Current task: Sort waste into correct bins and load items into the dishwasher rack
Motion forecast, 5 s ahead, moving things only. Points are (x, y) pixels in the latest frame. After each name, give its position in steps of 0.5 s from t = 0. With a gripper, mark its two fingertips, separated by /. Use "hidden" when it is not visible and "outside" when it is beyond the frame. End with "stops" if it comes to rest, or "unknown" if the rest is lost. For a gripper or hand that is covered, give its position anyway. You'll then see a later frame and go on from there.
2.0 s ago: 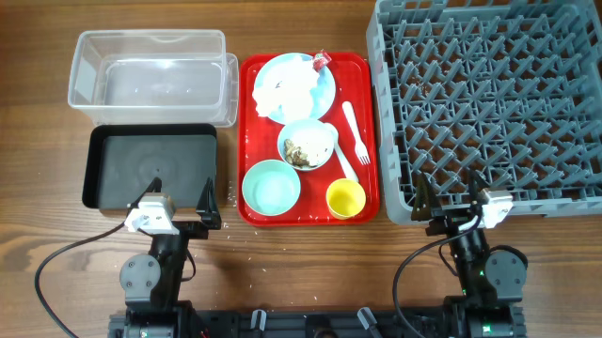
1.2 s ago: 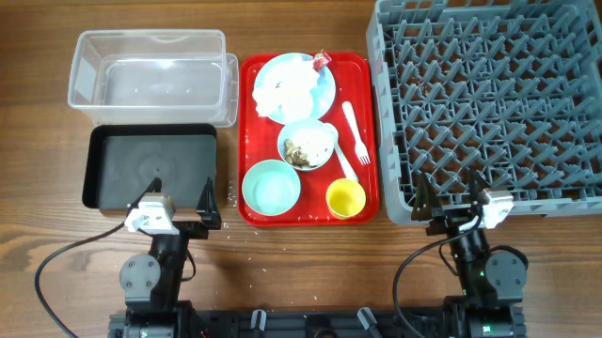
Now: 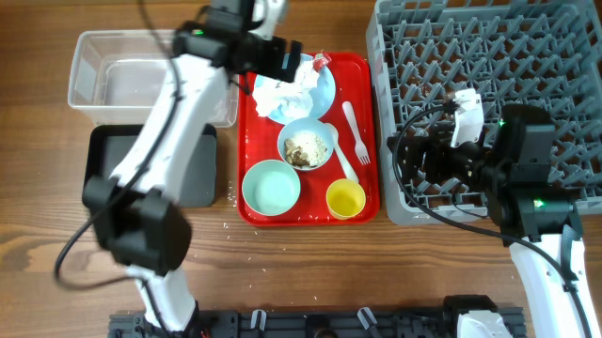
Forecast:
crumpled white napkin: (285, 90) (285, 90) (251, 49) (159, 90) (154, 84) stops
red wrapper: (320, 61) (318, 57) (271, 17) (246, 52) hidden hidden (196, 56) (193, 72) (191, 82) stops
light blue bowl: (306, 145) (306, 145) (306, 145) (306, 145) (306, 145) (306, 145) (306, 145) (306, 145) (306, 145) (289, 138) (262, 127)
rice and food scraps: (306, 148) (306, 148) (306, 148) (306, 148) (306, 148) (306, 148) (306, 148) (306, 148) (306, 148) (289, 143) (262, 133)
robot's left gripper: (253, 46)/(298, 60) (288, 85)/(316, 94) (254, 27)/(254, 27) (147, 66)/(188, 51) (254, 58)/(282, 34) (239, 61)/(254, 37) (259, 35)/(259, 35) (148, 75)/(188, 63) (268, 100)/(303, 101) (330, 146)/(346, 149) (291, 122)/(292, 122)
robot's right gripper: (389, 141)/(429, 130) (388, 149)/(427, 140) (388, 149)/(427, 140) (388, 149)/(427, 140) (388, 149)/(427, 140) (388, 151)/(428, 144) (385, 147)/(423, 142) (383, 142)/(420, 136) (412, 146)/(458, 140) (414, 152)/(460, 148) (413, 151)/(458, 148)

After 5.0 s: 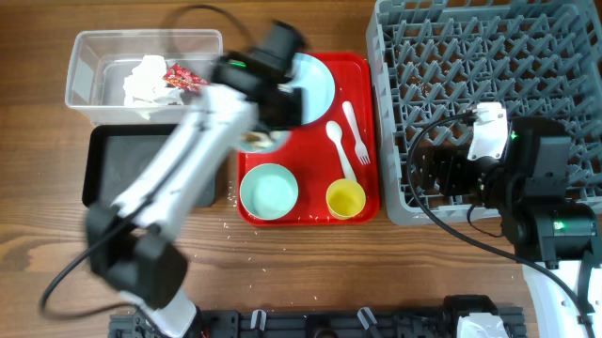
light blue bowl: (262, 127) (194, 170) (174, 149) (154, 141) (238, 112) (293, 92) stops
rice and food scraps: (262, 133) (185, 179) (170, 181) (165, 175) stops
yellow cup: (345, 199) (345, 199) (345, 199) (345, 199) (345, 199) (345, 199) (345, 199) (345, 199) (337, 180) (312, 104) (314, 96)
robot's left gripper: (291, 122)/(292, 122) (207, 156)/(207, 156) (158, 132)/(158, 132) (139, 126)/(139, 126) (207, 90)/(207, 90) (310, 104)/(310, 104) (195, 60)/(233, 49) (283, 147)/(316, 152) (321, 198)/(327, 201) (303, 102)/(303, 102) (313, 103)/(313, 103)
robot's right gripper: (413, 151)/(458, 148) (413, 152)/(458, 148) (413, 152)/(458, 148) (412, 152)/(459, 148) (412, 152)/(459, 149) (409, 154)/(456, 151) (354, 156)/(383, 157) (390, 136)/(427, 142) (407, 143)/(446, 150) (341, 120)/(351, 104) (325, 114)/(323, 96)

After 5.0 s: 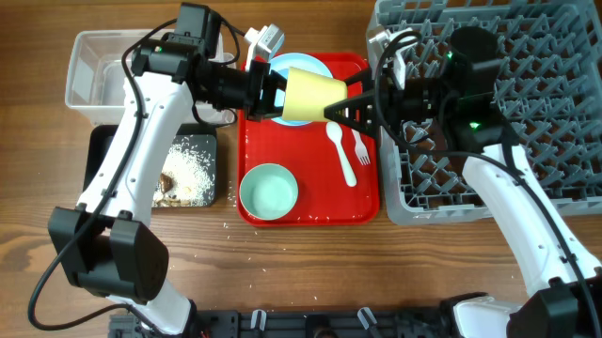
light blue bowl: (293, 92) (293, 92) (293, 92) (293, 92) (305, 83) (351, 51) (415, 18) hidden (440, 42) (412, 68) (406, 69)
yellow cup: (314, 96) (371, 69) (423, 163) (424, 168) stops
robot's left gripper: (313, 103)/(313, 103) (306, 102)/(311, 96) (266, 106)/(290, 110) (259, 103)/(287, 107) (180, 102)/(209, 89) (178, 106)/(212, 90) (148, 91)/(193, 74) (141, 92)/(187, 75) stops
robot's right gripper: (325, 114)/(323, 96) (382, 82)/(387, 79) (420, 160)/(447, 167) (410, 133)/(451, 142) (301, 89)/(326, 96) (312, 102)/(313, 102) (483, 22)/(483, 22) (464, 33)/(464, 33) (453, 33)/(454, 33) (400, 47)/(432, 24) (295, 113)/(335, 89)

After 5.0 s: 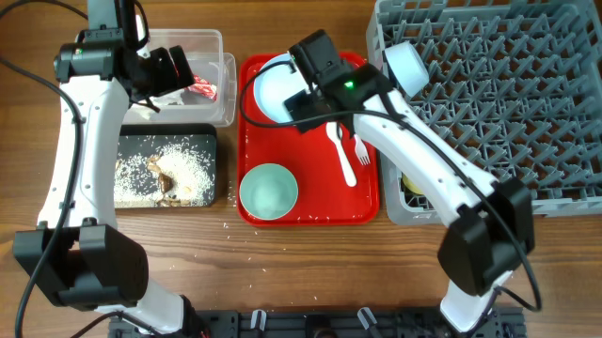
mint green bowl: (269, 192) (269, 192) (336, 155) (402, 119) (437, 102) (425, 112) (413, 123) stops
light blue plate: (294, 89) (294, 89) (294, 89) (294, 89) (294, 89) (294, 89) (294, 89) (292, 89) (277, 107) (458, 21) (460, 38)
robot's right gripper: (295, 113)/(335, 89) (290, 185)/(301, 184) (399, 119)/(399, 119) (461, 93)/(461, 93) (443, 97)/(449, 92) (390, 97)/(421, 72) (296, 109)/(325, 116) (310, 112)/(319, 118) (316, 119)/(316, 119) (522, 21)/(523, 22) (497, 55)/(512, 55)

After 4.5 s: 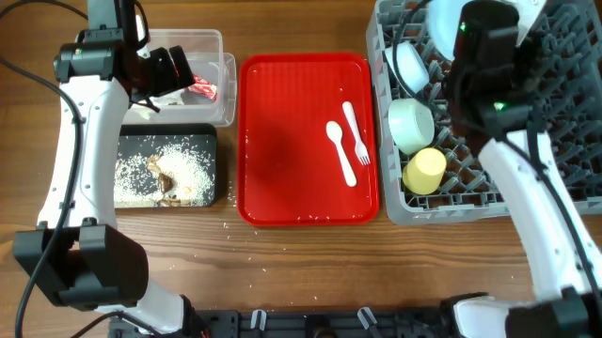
light blue plate: (458, 21) (460, 38) (463, 56) (464, 63) stops
white plastic spoon: (341, 153) (341, 153) (341, 153) (341, 153) (344, 155) (349, 162) (416, 148) (487, 131) (484, 149) stops
robot's right gripper: (522, 21)/(523, 22) (497, 55)/(512, 55) (391, 51)/(442, 52) (319, 138)/(348, 136) (318, 132)/(341, 130) (331, 133)/(332, 133) (382, 77)/(383, 77) (527, 105)/(528, 106) (491, 78)/(526, 103) (353, 153)/(393, 143) (339, 135)/(368, 134)

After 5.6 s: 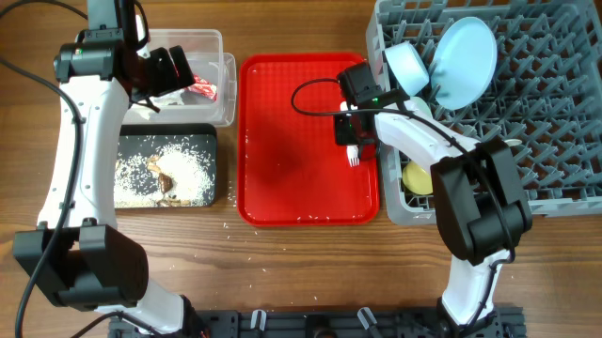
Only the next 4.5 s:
white plastic fork: (349, 134) (361, 132) hidden (499, 166) stops
robot's left gripper: (140, 92)/(187, 75) (140, 92)/(187, 75) (140, 92)/(187, 75) (140, 92)/(187, 75) (140, 92)/(187, 75) (140, 92)/(187, 75) (140, 92)/(187, 75) (123, 65)/(178, 57) (151, 172)/(199, 168) (152, 181)/(199, 177)
robot's right gripper: (350, 135)/(351, 135) (451, 88)/(454, 89) (518, 128)/(520, 151) (471, 109)/(527, 124) (460, 142)/(522, 138) (415, 177)/(464, 168) stops

